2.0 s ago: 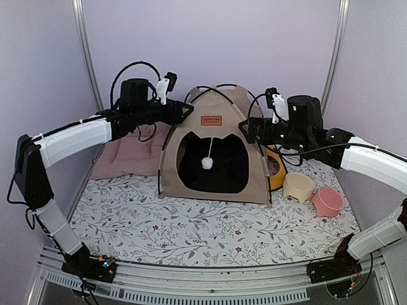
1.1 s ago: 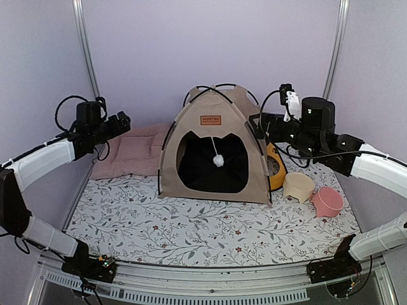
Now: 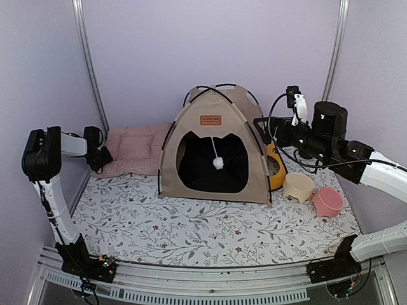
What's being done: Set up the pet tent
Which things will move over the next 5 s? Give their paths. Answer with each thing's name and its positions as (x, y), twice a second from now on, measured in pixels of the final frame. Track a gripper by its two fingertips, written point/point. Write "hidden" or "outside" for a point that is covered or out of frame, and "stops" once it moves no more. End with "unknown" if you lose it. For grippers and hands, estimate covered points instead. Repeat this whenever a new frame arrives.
pink checkered cushion: (134, 150) (135, 147) (125, 101) (138, 51) (185, 59) (211, 115) (215, 125) (219, 130) (222, 145) (220, 182) (210, 210)
robot's left gripper: (102, 165)/(110, 160) (102, 142)/(102, 142) (101, 81)/(101, 81) (98, 17)/(98, 17) (133, 6)/(133, 6) (169, 90)/(170, 90) (171, 103)/(172, 103) (179, 108)/(179, 108) (197, 130)/(198, 131) (197, 182)/(197, 183) (185, 191)/(186, 192)
robot's right gripper: (255, 121)/(277, 121) (252, 122)/(274, 122) (244, 125)/(264, 124) (240, 113)/(258, 115) (254, 99)/(268, 106) (255, 114)/(268, 121) (259, 133)/(276, 142) (262, 138)/(266, 140) (260, 135)/(260, 135) (246, 176)/(247, 175) (229, 199)/(229, 199)

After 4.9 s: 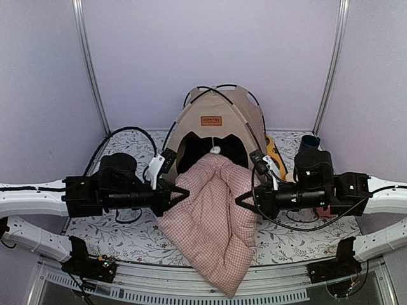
pink checkered cushion: (212, 217) (206, 190) (207, 186) (204, 185) (199, 183) (197, 180) (193, 182) (194, 189) (194, 191) (193, 191) (191, 185)
beige pet tent: (215, 147) (215, 147) (215, 149) (214, 148) (211, 147) (211, 144) (180, 146) (176, 154) stops
robot's left gripper: (188, 194)/(189, 194) (181, 181)/(181, 181) (176, 169)/(193, 174) (150, 127)/(167, 127) (166, 114)/(180, 117) (179, 114)/(180, 115) (160, 123)/(162, 123) (149, 135)/(150, 135) (149, 135)/(150, 135) (151, 135)/(152, 135) (159, 137)/(160, 137)
robot's right gripper: (236, 202)/(236, 202) (221, 164)/(222, 164) (226, 161)/(227, 161) (229, 157)/(229, 156) (225, 154)/(225, 154) (221, 150)/(222, 150) (204, 138)/(207, 137) (180, 149)/(202, 141) (191, 147)/(213, 141) (221, 189)/(241, 182) (210, 161)/(211, 161)

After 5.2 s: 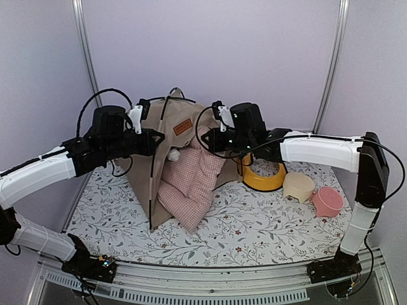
pink checkered cushion: (189, 180) (192, 183) (194, 185) (194, 185) (194, 179) (192, 172) (188, 166) (188, 171) (186, 173) (183, 174) (182, 175)
robot's left gripper: (163, 137)/(164, 138) (160, 136)/(161, 136) (159, 137)/(160, 137) (160, 137)/(161, 137) (161, 138)/(162, 138) (164, 139)/(165, 139) (169, 139)/(170, 139) (160, 137)/(161, 137) (155, 137)/(155, 137) (151, 136)/(152, 136) (150, 136)/(150, 136)
robot's right gripper: (202, 139)/(203, 139) (197, 159)/(215, 157) (206, 161)/(230, 153) (186, 213)/(204, 194) (183, 215)/(194, 206) (187, 191)/(187, 191) (177, 167)/(177, 167) (171, 196)/(172, 196) (165, 200)/(166, 198) (161, 191)/(173, 180) (196, 171)/(210, 165)

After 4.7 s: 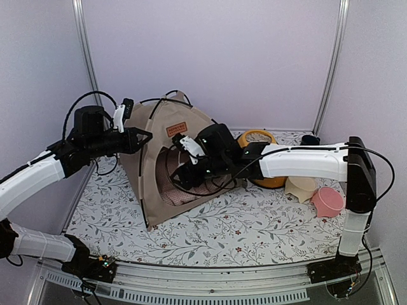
pink checkered cushion: (182, 175) (182, 175) (182, 175) (182, 175) (179, 175) (177, 174) (176, 168) (179, 159) (175, 162) (165, 165) (159, 166)
beige pet tent: (176, 158) (176, 158) (176, 158) (176, 158) (174, 158) (173, 157) (177, 151) (182, 139) (179, 140) (166, 148) (156, 153)
robot's left gripper: (150, 135)/(151, 135) (150, 136)/(150, 136) (150, 136)/(151, 136) (153, 138)/(154, 138) (150, 138)/(151, 138) (144, 135)/(145, 135) (136, 125)/(137, 126) (127, 115)/(128, 115) (130, 110)/(131, 110) (113, 109)/(116, 109) (109, 101)/(117, 102)
robot's right gripper: (171, 179)/(185, 169) (210, 174)/(225, 169) (203, 183)/(216, 176) (203, 168)/(203, 168) (205, 161)/(205, 161) (195, 170)/(205, 166) (180, 164)/(202, 155) (171, 171)/(188, 160) (161, 181)/(168, 171) (155, 182)/(160, 174) (188, 147)/(201, 139)

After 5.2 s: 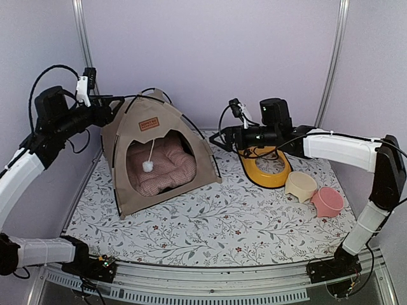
pink checkered cushion: (159, 166) (159, 166) (155, 165) (139, 158) (132, 157) stops
beige pet tent: (156, 153) (156, 153) (154, 151) (144, 142) (138, 139) stops
yellow double bowl holder: (264, 159) (264, 159) (264, 159) (264, 159) (264, 159) (264, 159) (264, 159) (264, 159) (259, 168) (253, 180) (247, 193)
robot's left gripper: (113, 98)/(124, 99) (141, 172)/(147, 172) (120, 176)/(125, 174) (98, 151)/(102, 149) (96, 143)/(103, 140) (104, 147)/(119, 142) (131, 146)/(150, 144) (160, 144)/(181, 146) (168, 138)/(189, 141) (196, 157)/(214, 162) (232, 169)/(245, 182)
robot's right gripper: (209, 141)/(224, 138) (208, 152)/(223, 150) (210, 154)/(225, 153) (215, 161)/(229, 160) (217, 157)/(233, 155) (226, 151)/(243, 152) (239, 149)/(258, 153) (239, 156)/(257, 161) (214, 195)/(233, 192) (234, 212)/(254, 207) (268, 185)/(288, 192)

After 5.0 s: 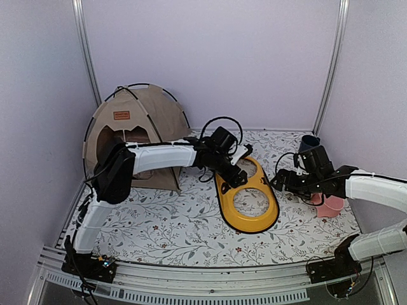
yellow double bowl holder: (246, 194) (246, 194) (246, 196) (244, 194) (240, 188) (236, 190) stops
robot's left gripper: (233, 170)/(246, 183) (243, 174)/(252, 191) (247, 183)/(251, 192) (238, 181)/(247, 187) (233, 178)/(244, 178) (230, 182)/(247, 180) (218, 180)/(240, 178) (216, 162)/(239, 162) (214, 165)/(236, 167) stops
robot's right gripper: (270, 183)/(290, 191) (275, 168)/(294, 177) (275, 162)/(294, 171) (271, 155)/(290, 163) (264, 159)/(283, 166) (262, 164)/(281, 170) (271, 165)/(290, 173) (296, 172)/(312, 187) (294, 187)/(306, 207) (298, 177)/(305, 198) (304, 173)/(311, 195)

